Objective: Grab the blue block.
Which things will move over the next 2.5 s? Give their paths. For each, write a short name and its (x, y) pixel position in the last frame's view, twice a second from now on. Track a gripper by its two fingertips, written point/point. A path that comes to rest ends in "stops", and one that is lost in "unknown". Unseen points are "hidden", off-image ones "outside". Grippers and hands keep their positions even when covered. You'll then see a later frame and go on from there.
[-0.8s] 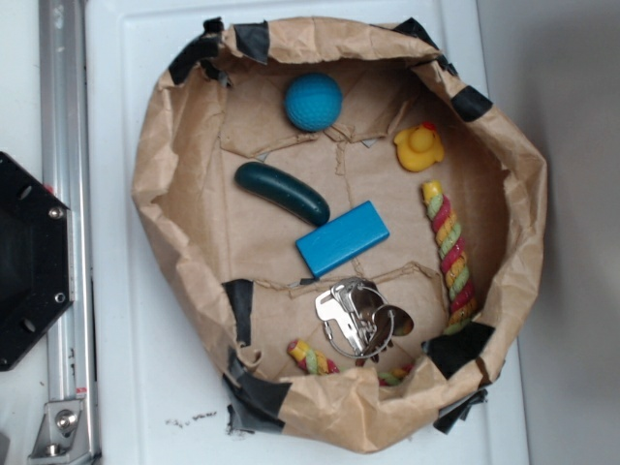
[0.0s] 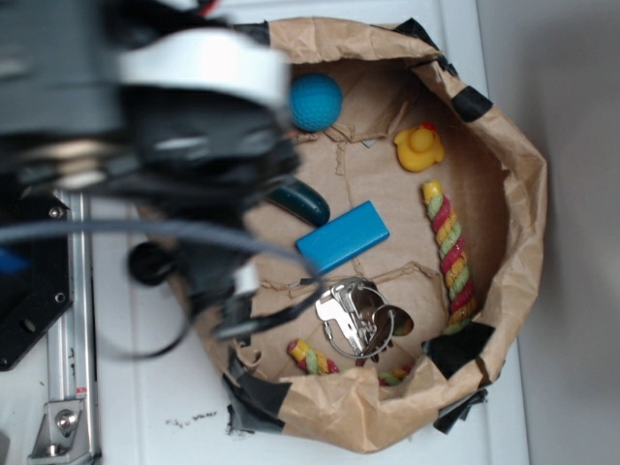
blue rectangular block: (342, 239) (342, 239) (331, 241) (310, 237) (292, 226) (278, 217)
dark green toy cucumber: (284, 191) (284, 191) (273, 195) (252, 195) (236, 190) (223, 186)
silver keys on a ring: (360, 318) (360, 318) (352, 325) (343, 334) stops
black robot gripper: (221, 262)/(221, 126) (363, 232)/(374, 111) (379, 254)/(387, 140) (356, 268)/(366, 156) (338, 262)/(354, 150) (325, 257)/(344, 145)

